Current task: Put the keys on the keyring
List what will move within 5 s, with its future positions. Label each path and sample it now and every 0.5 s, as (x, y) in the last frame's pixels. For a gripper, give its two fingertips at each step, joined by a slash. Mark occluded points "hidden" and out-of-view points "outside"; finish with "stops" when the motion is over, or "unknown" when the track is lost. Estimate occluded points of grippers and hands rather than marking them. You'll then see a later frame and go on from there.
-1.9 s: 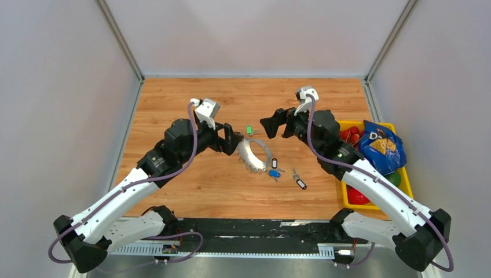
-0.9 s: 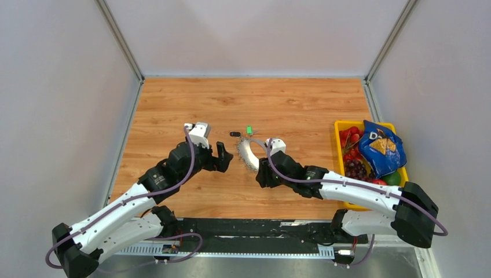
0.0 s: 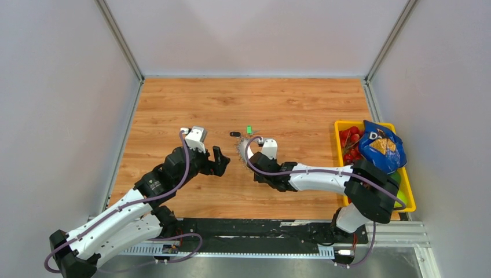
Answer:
large metal keyring with tagged keys: (255, 154) (255, 154) (255, 154) (255, 154) (255, 154) (255, 155) (257, 163) (260, 176) (252, 183) (244, 184) (240, 191)
robot's left gripper: (209, 153)/(228, 158) (209, 154)/(228, 159) (209, 154)/(228, 159) (209, 154)/(229, 159) (210, 154)/(229, 159) (210, 155)/(229, 160) (213, 151)/(230, 159) (220, 151)/(234, 163) (229, 157)/(235, 177) (231, 165)/(231, 184) (233, 169)/(232, 180)
robot's right gripper: (256, 172)/(261, 172) (255, 168)/(259, 168) (259, 169)/(262, 169) (257, 170)/(260, 170) (260, 170)/(261, 170) (262, 168)/(262, 168) (262, 159)/(262, 159) (260, 160)/(260, 160) (250, 165)/(250, 165) (243, 173)/(243, 173) (237, 174)/(237, 174)

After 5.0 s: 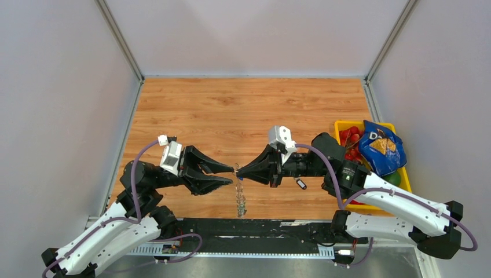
large metal keyring with tagged keys: (240, 191) (239, 189) (238, 187) (240, 184) (240, 182) (235, 184) (234, 190) (233, 186) (231, 187) (236, 190) (235, 189)
robot's left gripper: (233, 169)/(232, 180) (235, 172)/(234, 177) (234, 172)/(234, 172) (236, 167)/(236, 167) (237, 172)/(237, 172) (235, 174)/(235, 174) stops
robot's right gripper: (236, 173)/(236, 173) (236, 172)/(236, 172) (236, 172)/(236, 172) (246, 176)/(248, 157) (248, 175)/(252, 158) (242, 180)/(245, 169) (241, 175)/(242, 167) (238, 178)/(238, 171) (235, 176)/(235, 170) stops

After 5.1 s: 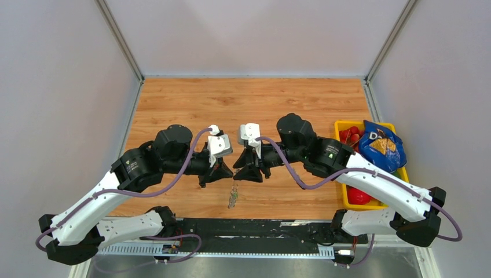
large metal keyring with tagged keys: (234, 189) (239, 190) (239, 190) (240, 188) (237, 196) (250, 185) (236, 187) stops
robot's left gripper: (232, 176)/(232, 176) (232, 176)/(232, 176) (231, 177)/(231, 177) (223, 169)/(224, 182) (234, 166)/(234, 174) (228, 168)/(228, 176) (232, 167)/(232, 174) (235, 172)/(235, 176) stops
robot's right gripper: (234, 177)/(233, 167) (233, 175)/(233, 171) (233, 175)/(233, 175) (241, 175)/(241, 175) (237, 178)/(237, 178) (245, 169)/(245, 169) (242, 173)/(242, 173) (241, 174)/(241, 174) (238, 173)/(238, 173) stops

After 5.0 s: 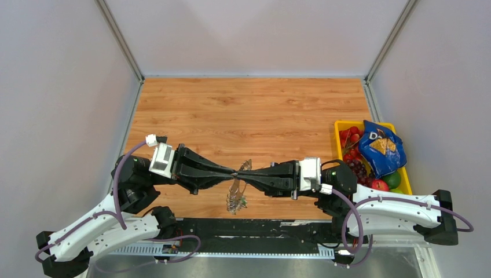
large metal keyring with tagged keys: (239, 188) (238, 190) (233, 190) (235, 190) (228, 203) stops
key with black tag: hidden hidden hidden (299, 180) (299, 180) (299, 180) (299, 180) (299, 180) (298, 180) (295, 178) (285, 170)
robot's left gripper: (235, 172)/(235, 175) (235, 173)/(235, 173) (231, 176)/(231, 176) (228, 178)/(228, 178) (224, 191)/(224, 191) (224, 196)/(224, 196) stops
robot's right gripper: (236, 174)/(236, 174) (237, 174)/(237, 174) (258, 173)/(264, 153) (268, 164)/(281, 153) (290, 170)/(299, 170) (299, 176)/(306, 178) (298, 176)/(303, 178) (297, 176)/(300, 177) (297, 176)/(299, 177) (296, 176)/(296, 176) (287, 165)/(287, 165)

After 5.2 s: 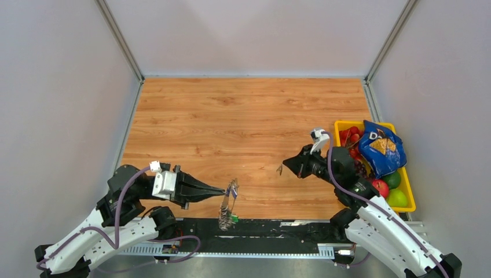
large metal keyring with tagged keys: (229, 205) (230, 197) (230, 197) (230, 212) (227, 219) (227, 219) (228, 218) (228, 217) (224, 216) (226, 214) (225, 209)
key with black tag: (282, 167) (267, 166) (247, 176) (239, 195) (234, 204) (232, 209) (231, 213) (232, 214) (230, 212) (231, 211) (229, 205)
robot's left gripper: (224, 192)/(224, 192) (228, 184)/(228, 184) (228, 186)/(228, 186) (226, 203)/(226, 203) (225, 209)/(225, 209) (225, 209)/(225, 209) (225, 209)/(225, 209) (225, 209)/(225, 209) (222, 206)/(222, 206) (221, 205)/(221, 205) (220, 198)/(220, 198)
robot's right gripper: (283, 162)/(283, 162) (271, 156)/(271, 156) (245, 173)/(245, 173) (237, 191)/(237, 191) (231, 197)/(231, 197) (228, 203)/(228, 203) (228, 208)/(228, 208) (228, 210)/(228, 210) (229, 212)/(229, 212) (234, 208)/(235, 199) (228, 202)/(230, 196)

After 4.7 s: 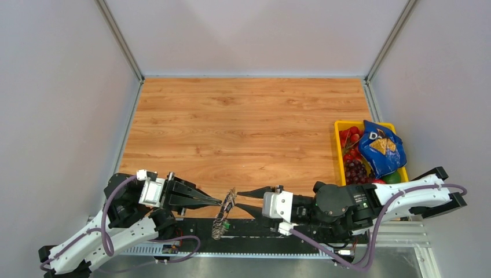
large metal keyring with tagged keys: (224, 214) (226, 204) (220, 207) (220, 206) (221, 206) (228, 207) (228, 201) (226, 209) (224, 210) (223, 202) (223, 212)
robot's left gripper: (220, 203)/(220, 203) (219, 194)/(219, 194) (215, 193)/(215, 193) (213, 195)/(213, 195) (213, 191)/(213, 195) (214, 187)/(212, 201) (214, 194)/(212, 207) (220, 188)/(219, 200) stops
robot's right gripper: (236, 203)/(237, 194) (224, 205)/(225, 198) (220, 200)/(221, 193) (216, 197)/(216, 197) (219, 197)/(219, 197) (231, 196)/(231, 196) (231, 192)/(231, 192) (227, 198)/(227, 198) (222, 194)/(222, 194) stops

